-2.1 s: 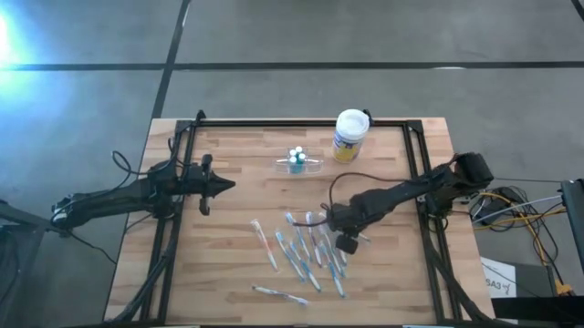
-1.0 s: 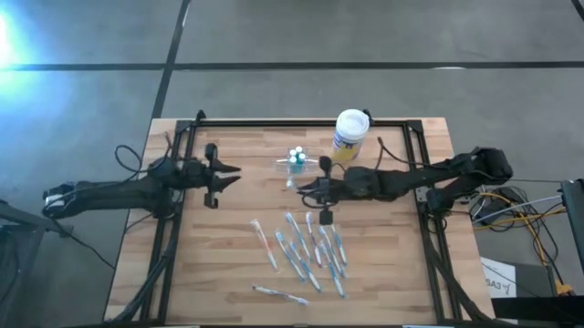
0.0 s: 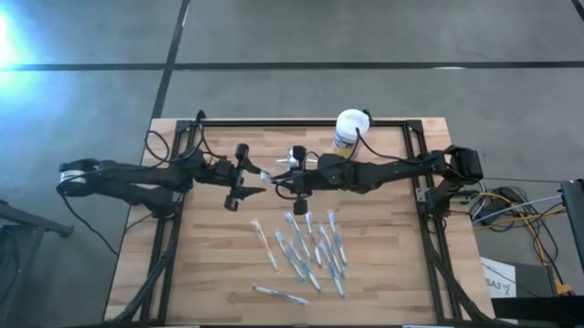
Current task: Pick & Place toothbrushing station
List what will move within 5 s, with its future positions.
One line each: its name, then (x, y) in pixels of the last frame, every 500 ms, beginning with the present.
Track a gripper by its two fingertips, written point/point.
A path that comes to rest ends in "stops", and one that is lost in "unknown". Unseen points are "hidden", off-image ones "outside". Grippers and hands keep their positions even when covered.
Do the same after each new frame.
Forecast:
wrapped blue toothbrush: (271, 180) (269, 179) (266, 179) (253, 151) (271, 140) (280, 139) (282, 144) (280, 145) (273, 145) stops
robot's left gripper: (267, 172)/(264, 188) (272, 172)/(270, 184) (267, 177)/(267, 178) (255, 147)/(255, 148) (276, 131)/(276, 132) (284, 136)/(284, 137) (285, 139)/(286, 142) (279, 130)/(283, 142) (259, 128)/(262, 143) (240, 164)/(238, 173) (240, 184)/(240, 185)
robot's right gripper: (270, 180)/(270, 180) (270, 180)/(270, 180) (276, 183)/(276, 173) (318, 198)/(318, 192) (331, 202)/(331, 202) (332, 202)/(332, 202) (332, 202)/(332, 202) (332, 203)/(332, 203) (333, 205)/(333, 205) (342, 214)/(343, 213) (337, 233)/(343, 225)

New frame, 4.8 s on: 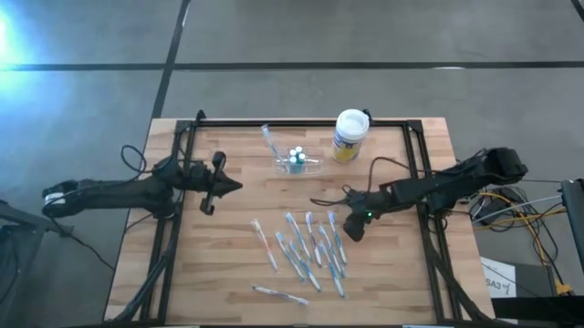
wrapped blue toothbrush: (338, 238) (338, 238) (339, 233) (330, 209) (307, 195) (293, 188) (287, 187) (283, 188) (277, 184) (262, 170) (261, 160)
robot's left gripper: (240, 184)/(240, 185) (240, 184)/(240, 185) (240, 184)/(239, 186) (244, 181)/(243, 184) (264, 183)/(261, 197) (285, 180)/(282, 195) (290, 178)/(287, 194) (287, 192)/(287, 194) (285, 193)/(284, 194) (265, 176)/(265, 177) (263, 148)/(263, 149)
robot's right gripper: (343, 227)/(346, 221) (332, 239)/(338, 230) (335, 232)/(336, 230) (324, 212)/(324, 212) (303, 194)/(303, 194) (292, 186)/(292, 186) (283, 187)/(283, 187) (283, 187)/(283, 187) (287, 188)/(287, 184) (309, 194)/(309, 186) (323, 198)/(323, 197)

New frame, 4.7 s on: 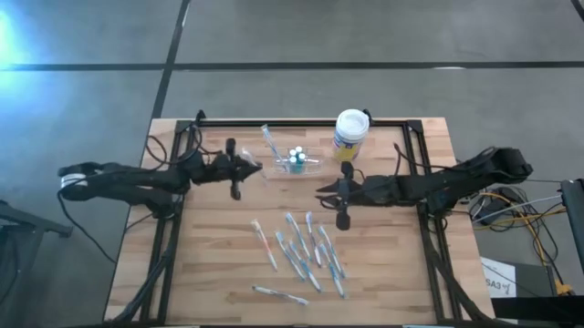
wrapped blue toothbrush: (255, 165) (265, 157) (275, 149) stops
robot's left gripper: (262, 164)/(262, 165) (271, 145)/(272, 146) (282, 140)/(282, 141) (283, 142)/(284, 142) (284, 143)/(284, 144) (283, 144)/(285, 146) (281, 143)/(288, 149) (262, 133)/(269, 141) (229, 136)/(234, 143) (237, 173)/(237, 173) (235, 183)/(235, 184)
robot's right gripper: (316, 196)/(316, 192) (326, 199)/(326, 199) (326, 200)/(326, 200) (326, 200)/(326, 200) (326, 200)/(326, 200) (326, 200)/(326, 200) (326, 200)/(326, 200) (326, 200)/(326, 200) (326, 200)/(326, 200) (326, 208)/(326, 208) (335, 229)/(335, 228)

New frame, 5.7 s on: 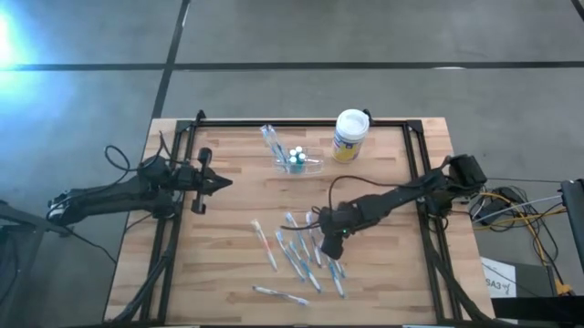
wrapped blue toothbrush: (332, 251) (334, 251) (340, 241) (322, 194) (310, 160) (310, 144) (310, 150) (311, 150) (315, 149) (321, 149) (321, 149)
robot's right gripper: (325, 241)/(329, 232) (325, 244)/(328, 236) (326, 235)/(326, 234) (309, 191)/(309, 191) (309, 145)/(309, 145) (311, 136)/(311, 136) (311, 140)/(311, 140) (310, 141)/(314, 137) (309, 139)/(317, 133) (314, 159)/(316, 154) (341, 212)/(341, 212)

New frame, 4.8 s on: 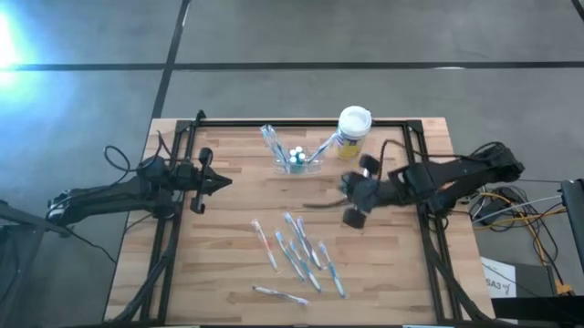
wrapped teal toothbrush: (332, 270) (332, 270) (332, 270) (332, 270) (332, 269) (333, 263) (324, 238) (304, 193) (309, 161) (312, 148) (312, 149)
robot's right gripper: (339, 190)/(339, 190) (338, 233)/(339, 227) (328, 255)/(332, 242) (328, 267)/(333, 255) (330, 263)/(336, 252) (333, 257)/(335, 252) (322, 238)/(323, 238) (302, 193)/(302, 193) (308, 147)/(309, 147) (311, 141)/(311, 141) (314, 143)/(314, 143)

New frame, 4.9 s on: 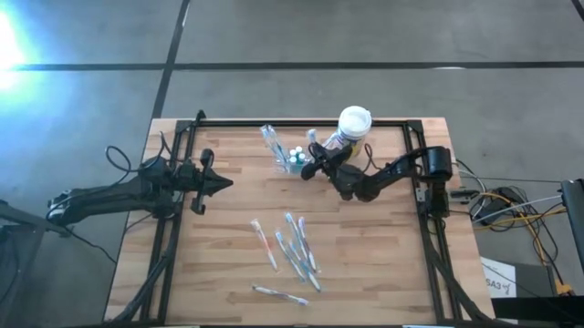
wrapped blue toothbrush: (299, 236) (299, 236) (299, 236) (299, 236) (299, 236) (299, 236) (299, 236) (299, 236) (300, 236) (297, 227) (288, 219)
wrapped purple toothbrush: (308, 244) (308, 244) (308, 244) (308, 244) (308, 244) (308, 244) (308, 244) (308, 244) (308, 244) (322, 228) (332, 216)
robot's right gripper: (313, 143)/(313, 143) (313, 144)/(317, 142) (310, 146)/(317, 143) (310, 171)/(311, 169) (324, 194)/(324, 193) (310, 214)/(310, 214) (292, 226)/(294, 220) (287, 229)/(291, 218) (292, 229)/(296, 219) (293, 226)/(294, 223) (277, 216)/(277, 215)

